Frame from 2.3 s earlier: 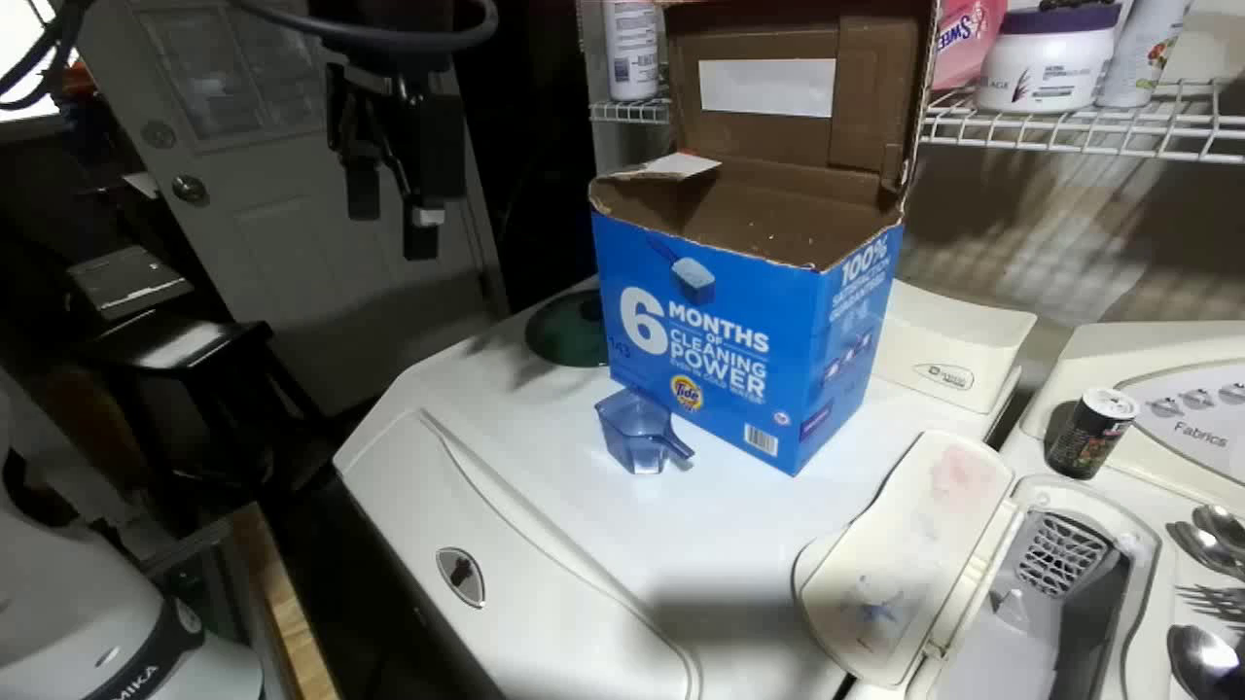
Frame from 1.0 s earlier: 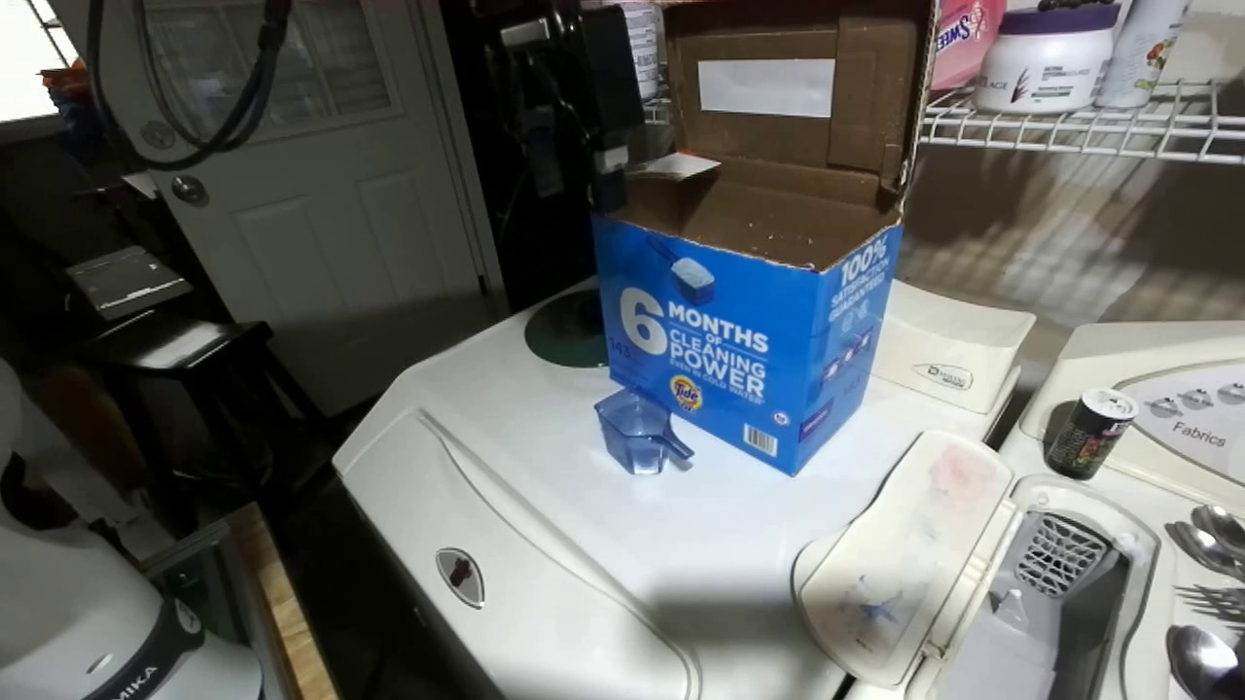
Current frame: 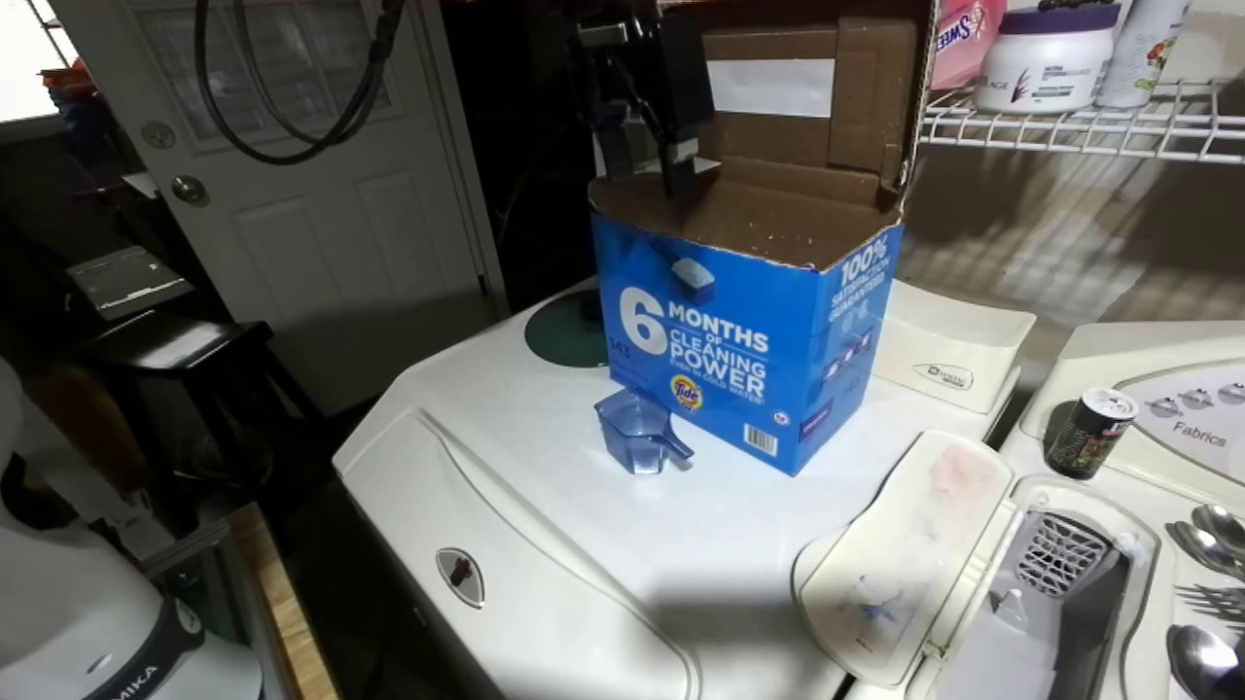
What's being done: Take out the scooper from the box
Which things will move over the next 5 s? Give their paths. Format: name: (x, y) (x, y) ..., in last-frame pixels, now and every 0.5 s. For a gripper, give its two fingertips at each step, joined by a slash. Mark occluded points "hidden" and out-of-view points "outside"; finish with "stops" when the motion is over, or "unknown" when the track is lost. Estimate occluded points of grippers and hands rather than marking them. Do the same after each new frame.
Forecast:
gripper: (680, 194)/(625, 178) (705, 199)/(654, 173) (721, 231)/(670, 204) (731, 230)/(680, 202) (740, 230)/(689, 203) (752, 237)/(699, 210) (753, 239)/(701, 211) (752, 249)/(701, 219) (755, 257)/(703, 226) (760, 264)/(709, 232) (763, 273)/(711, 240)

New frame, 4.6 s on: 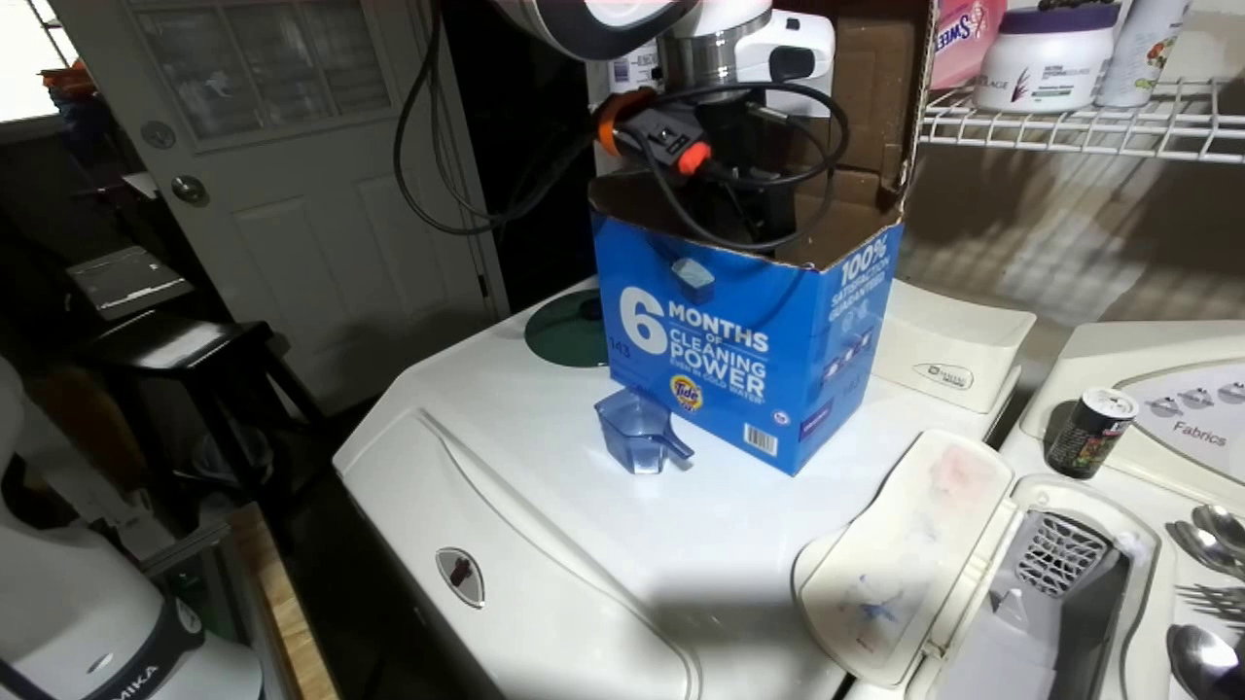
gripper: (762, 266)/(710, 234) (762, 276)/(711, 243) (761, 290)/(711, 256) (763, 308)/(714, 273) (764, 309)/(715, 273) (774, 303)/(725, 267) (782, 297)/(731, 263) (781, 307)/(730, 272) (784, 312)/(734, 276) (791, 305)/(741, 269) (793, 300)/(743, 264)

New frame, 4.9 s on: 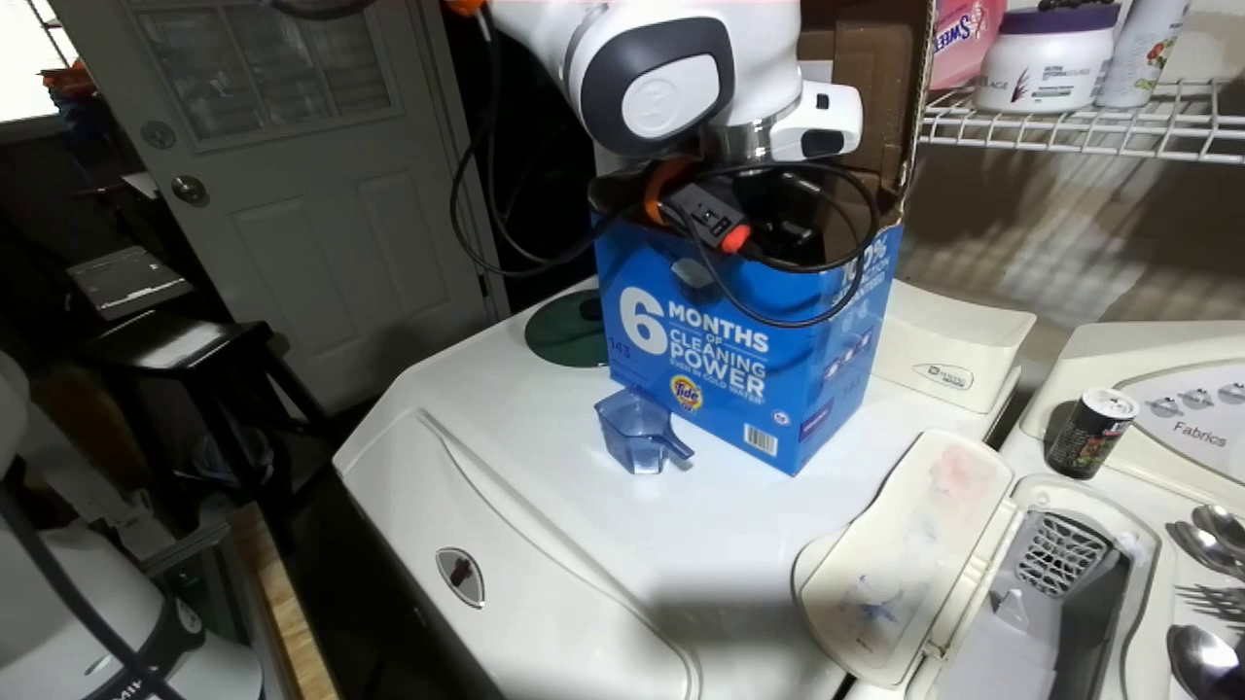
gripper: (794, 300)/(743, 264) (793, 309)/(743, 272) (787, 316)/(747, 285) (780, 314)/(753, 292) (791, 316)/(744, 280) (792, 321)/(743, 283) (790, 328)/(741, 289) stops

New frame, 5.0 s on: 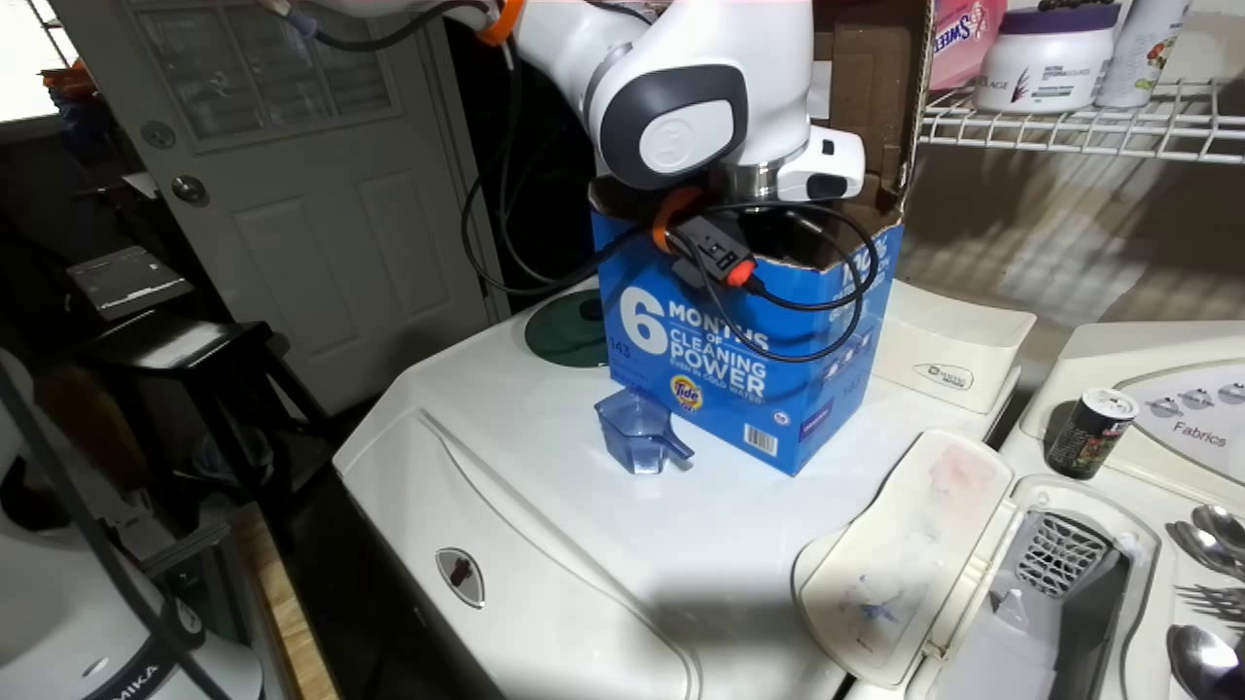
gripper: (788, 331)/(740, 292) (781, 337)/(734, 298) (778, 343)/(731, 302) (794, 329)/(744, 291) (804, 320)/(752, 284) (805, 319)/(753, 283) (805, 320)/(753, 284) (793, 318)/(763, 297) (780, 311)/(775, 307) stops

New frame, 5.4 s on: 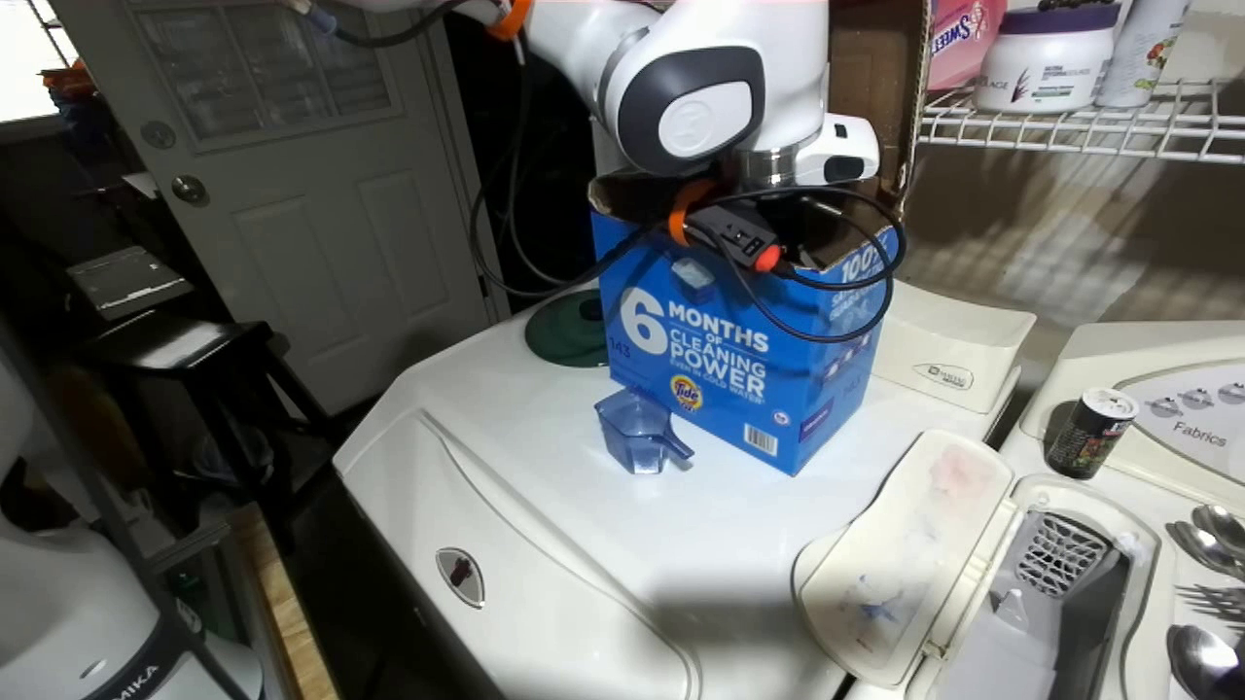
blue plastic scooper: hidden hidden hidden hidden hidden (741, 249) (739, 216) (726, 195) (700, 185) (659, 176) (604, 168)
gripper: (775, 314)/(770, 310) (779, 307)/(773, 304) (773, 306)/(766, 304) (770, 296)/(763, 293) (767, 265)/(759, 264) (769, 225)/(760, 225) (766, 191)/(756, 192) (764, 168)/(754, 168) (740, 169)/(731, 168) (705, 150)/(697, 147) (638, 141)/(633, 137)

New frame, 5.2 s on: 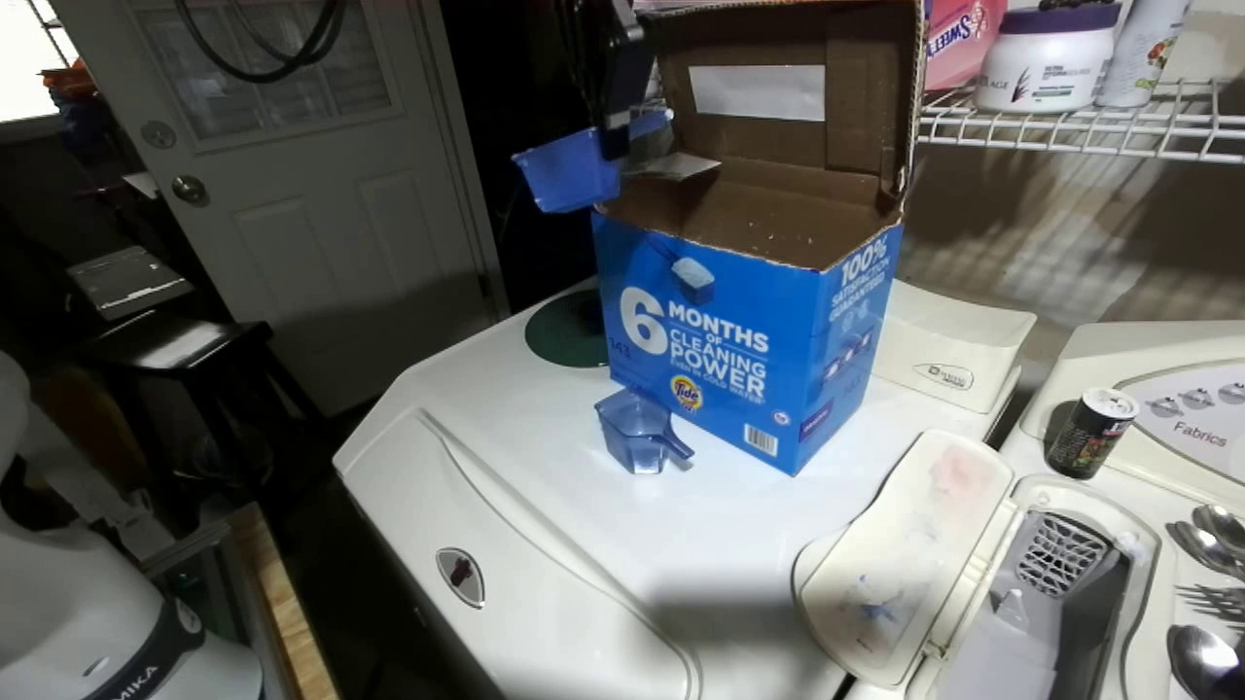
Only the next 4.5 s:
blue plastic scooper: (582, 165) (555, 227) (572, 315) (625, 421) (654, 487) (671, 518) (686, 527) (691, 520) stops
gripper: (616, 157)/(611, 152) (583, 223)/(580, 218) (601, 312)/(599, 305) (645, 424)/(645, 415) (675, 503)/(676, 493) (688, 550)/(690, 540) (704, 549)/(707, 539) (711, 541)/(713, 532) (712, 550)/(720, 522) (737, 548)/(755, 472)

